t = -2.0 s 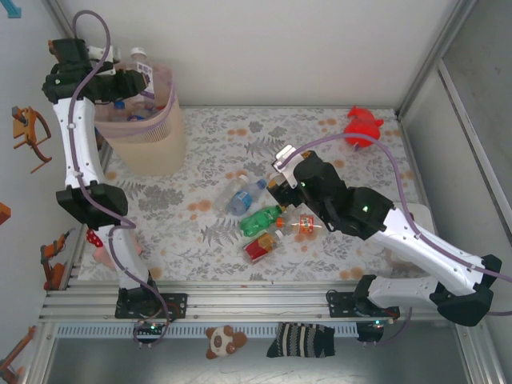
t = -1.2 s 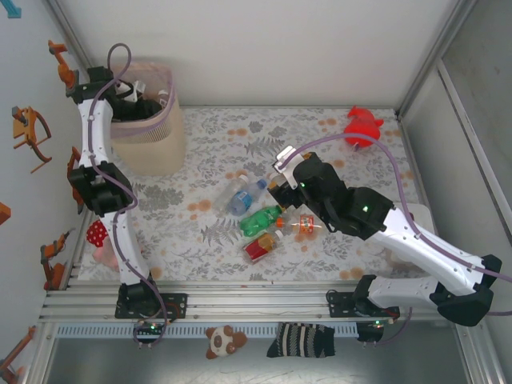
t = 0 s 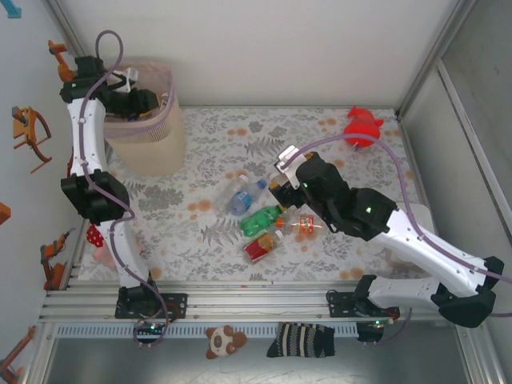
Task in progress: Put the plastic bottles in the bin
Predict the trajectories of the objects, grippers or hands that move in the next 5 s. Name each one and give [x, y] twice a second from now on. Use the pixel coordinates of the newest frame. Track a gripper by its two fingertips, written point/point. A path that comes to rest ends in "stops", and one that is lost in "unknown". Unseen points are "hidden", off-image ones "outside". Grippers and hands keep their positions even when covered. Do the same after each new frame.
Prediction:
clear bottle with purple label: [154, 110] [151, 110] [146, 110] stops
clear white-capped bottle with green-white label: [286, 194] [286, 194] [286, 194] [286, 194] [286, 194] [287, 194] [288, 193] [293, 181] [294, 161] [289, 152] [287, 151]
robot's left gripper: [155, 108]/[161, 105] [161, 114]/[166, 111] [157, 107]/[163, 104] [147, 90]/[154, 87] [168, 121]/[175, 120] [206, 156]/[214, 158] [216, 157]/[224, 159] [217, 151]/[226, 153] [220, 140]/[230, 146] [230, 133]/[240, 150] [248, 134]/[252, 165]
robot's right gripper: [276, 181]/[301, 161] [278, 181]/[303, 161] [285, 176]/[314, 161] [281, 186]/[305, 175] [275, 188]/[296, 179] [274, 187]/[291, 180] [276, 186]/[288, 181] [283, 173]/[294, 169] [286, 147]/[297, 143] [285, 139]/[295, 133] [286, 142]/[291, 130]

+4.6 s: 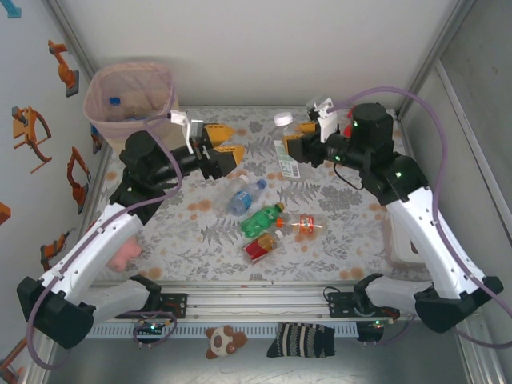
clear white-capped bottle with green-white label: [288, 150] [286, 152] [285, 153] [287, 153] [289, 153] [290, 153] [249, 125] [208, 97] [162, 76] [123, 69] [131, 82]
robot's left gripper: [233, 132]/[243, 152] [254, 137]/[255, 170] [276, 151]/[273, 183] [280, 154]/[277, 180] [280, 158]/[278, 177] [279, 160]/[278, 175] [274, 155]/[274, 168] [229, 120]/[236, 128] [150, 91]/[161, 93] [114, 82]/[124, 82] [105, 105]/[116, 107]
robot's right gripper: [284, 139]/[294, 131] [286, 144]/[290, 131] [290, 146]/[291, 131] [295, 147]/[297, 131] [295, 146]/[297, 129] [295, 149]/[299, 129] [301, 152]/[310, 125] [312, 142]/[328, 122] [306, 142]/[323, 124] stops

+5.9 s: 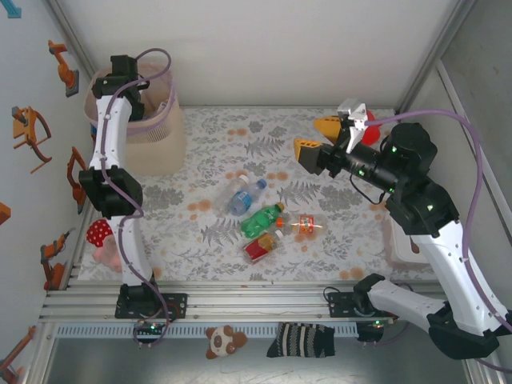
clear white-capped bottle with green-white label: [230, 194] [230, 194] [230, 194] [230, 194] [230, 194] [230, 194] [229, 194] [228, 194] [224, 189] [215, 178] [198, 138]
robot's left gripper: [116, 111]/[132, 118] [120, 97]/[142, 104] [145, 106]/[165, 110] [199, 153]/[215, 159] [219, 176]/[233, 183] [228, 177]/[242, 183] [229, 181]/[243, 188] [230, 181]/[243, 187] [230, 184]/[240, 189] [219, 167]/[228, 171] [202, 129]/[213, 131]
robot's right gripper: [295, 142]/[313, 125] [297, 145]/[315, 130] [298, 154]/[318, 144] [299, 170]/[319, 162] [301, 175]/[321, 167] [302, 175]/[322, 169] stops

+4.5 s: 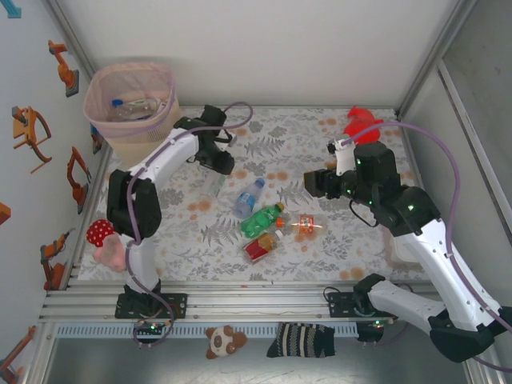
clear white-capped bottle with green-white label: [215, 178] [198, 138] [172, 96] [134, 80] [130, 82] [134, 88] [139, 94] stops
robot's left gripper: [219, 166]/[228, 171] [202, 128]/[213, 130] [162, 86]/[170, 82] [117, 74]/[121, 64] [108, 85]/[108, 73] [118, 91]/[117, 79] [112, 90]/[111, 70] [115, 75]/[115, 60] [147, 83]/[148, 69] [147, 86]/[149, 72] [137, 74]/[140, 59]
robot's right gripper: [306, 175]/[327, 168] [305, 174]/[325, 168] [303, 172]/[323, 166] [300, 170]/[320, 164] stops

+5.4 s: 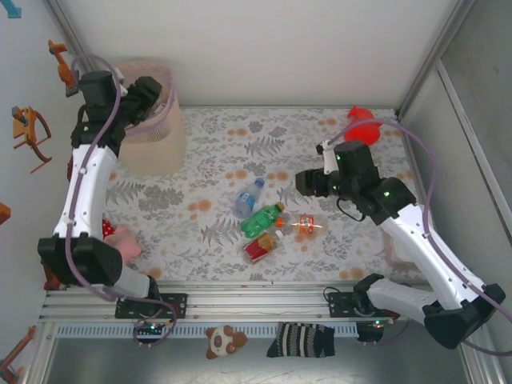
water bottle with blue label and cap: [248, 199] [248, 199] [248, 199] [248, 199] [248, 199] [246, 197] [244, 195] [237, 183] [216, 152] [161, 107] [133, 89]
robot's left gripper: [151, 98]/[159, 86] [196, 135]/[211, 133] [236, 173]/[252, 179] [253, 183]/[269, 194] [253, 184]/[269, 195] [248, 188]/[263, 198] [248, 189]/[259, 197] [243, 171]/[255, 178] [220, 134]/[235, 140] [153, 84]/[173, 88] [108, 70]/[124, 62]
robot's right gripper: [299, 178]/[318, 175] [305, 194]/[324, 193] [310, 202]/[329, 201] [313, 201]/[333, 200] [314, 203]/[334, 202] [316, 203]/[336, 203] [317, 205]/[337, 204] [317, 199]/[337, 199] [311, 185]/[331, 183] [302, 176]/[322, 173] [299, 175]/[318, 172]

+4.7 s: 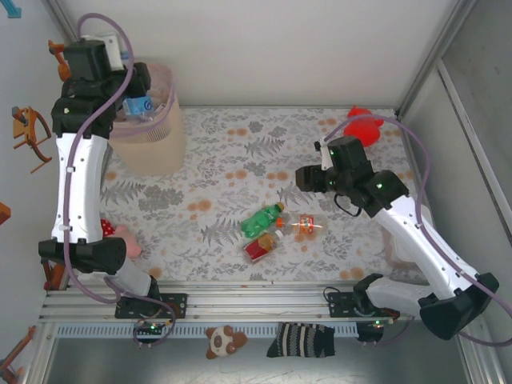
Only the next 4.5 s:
water bottle with blue label and cap: [136, 93] [130, 85] [141, 86] [145, 80] stops
robot's left gripper: [122, 72]/[142, 70] [106, 77]/[115, 63] [125, 91]/[125, 76] [130, 92]/[129, 67] [117, 77]/[118, 55] [146, 62]/[147, 45] [148, 71]/[150, 53] [143, 64]/[145, 45] [145, 70]/[156, 55] [184, 130]/[202, 126]
robot's right gripper: [300, 175]/[320, 172] [297, 176]/[316, 173] [294, 176]/[314, 173] [294, 176]/[314, 173] [294, 176]/[314, 173] [295, 176]/[314, 173] [295, 176]/[314, 173] [297, 174]/[317, 171] [300, 179]/[320, 177] [302, 189]/[321, 189]

